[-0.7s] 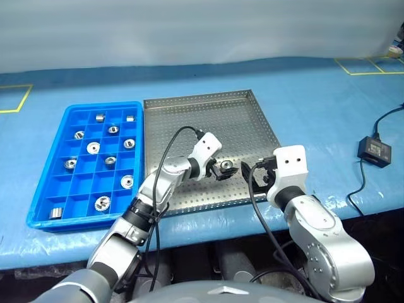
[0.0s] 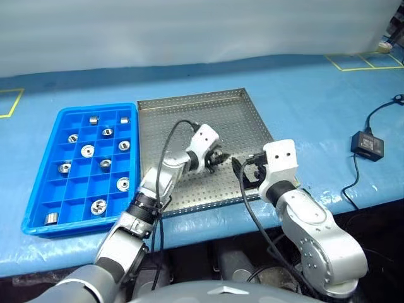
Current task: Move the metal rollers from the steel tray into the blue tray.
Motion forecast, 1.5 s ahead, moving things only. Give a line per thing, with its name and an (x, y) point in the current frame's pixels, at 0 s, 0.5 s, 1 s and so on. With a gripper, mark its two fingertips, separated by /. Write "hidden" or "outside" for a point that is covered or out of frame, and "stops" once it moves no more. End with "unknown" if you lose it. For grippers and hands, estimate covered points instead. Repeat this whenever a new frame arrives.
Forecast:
metal roller: (218, 153) (157, 129) (109, 153) hidden
left gripper: (220, 148)/(231, 155) (150, 125)/(169, 123) (103, 149)/(118, 147) (102, 150)/(126, 148)
right gripper: (232, 158)/(234, 157) (194, 158)/(196, 157) (176, 165)/(178, 163) (179, 165)/(181, 163)

